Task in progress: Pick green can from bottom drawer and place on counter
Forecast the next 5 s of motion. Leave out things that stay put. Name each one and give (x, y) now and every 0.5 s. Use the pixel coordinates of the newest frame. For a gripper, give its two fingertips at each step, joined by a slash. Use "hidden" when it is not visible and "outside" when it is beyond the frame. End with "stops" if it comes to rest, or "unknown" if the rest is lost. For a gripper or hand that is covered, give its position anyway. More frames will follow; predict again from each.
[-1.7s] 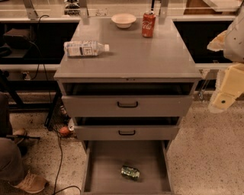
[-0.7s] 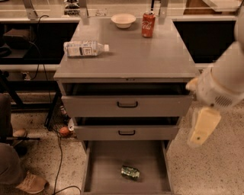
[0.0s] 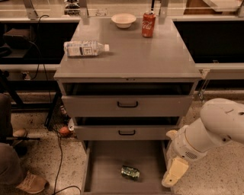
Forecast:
robot gripper: (167, 134)/(165, 185) (166, 137)/(161, 186) (161, 145)/(154, 189) (155, 155)/(145, 193) (152, 159)/(141, 193) (148, 154)/(139, 190) (144, 152)/(135, 186) (141, 152)/(132, 182) (138, 153)/(129, 182) (136, 153)/(127, 181) (136, 154)/(127, 181)

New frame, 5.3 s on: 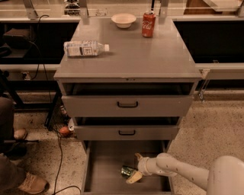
green can: (130, 173) (130, 173) (130, 173) (130, 173) (129, 171) (129, 169) (131, 164) (134, 161) (142, 160) (158, 159) (167, 154)
robot gripper: (136, 154)/(127, 182) (135, 155)/(128, 183) (132, 155)/(126, 184) (129, 157)/(125, 183) (126, 161)/(124, 179) (125, 162)/(124, 175) (128, 157)/(127, 171) (131, 153)/(131, 168) (139, 152)/(139, 169) (155, 151)/(154, 168) (164, 145)/(163, 163)

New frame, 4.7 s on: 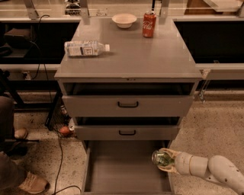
green can: (163, 159) (169, 151) (175, 144) (183, 133) (188, 126) (198, 108) (201, 88) (198, 71) (184, 62) (168, 54) (157, 50)
robot gripper: (160, 150)/(159, 168) (166, 142)/(165, 161) (171, 134)/(171, 153) (180, 123)/(179, 144) (184, 115)/(183, 137) (194, 97)/(192, 119) (196, 77)/(195, 100) (191, 60)/(192, 81) (178, 51)/(180, 72) (162, 43)/(165, 63) (151, 39)/(154, 59)

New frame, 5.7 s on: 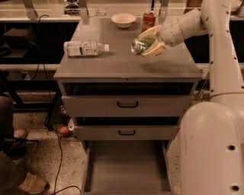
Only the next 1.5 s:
green can: (144, 46) (140, 51) (136, 55) (133, 58)
robot gripper: (139, 37)/(142, 55) (136, 33)/(142, 60) (133, 30)/(142, 65) (132, 28)/(143, 69)

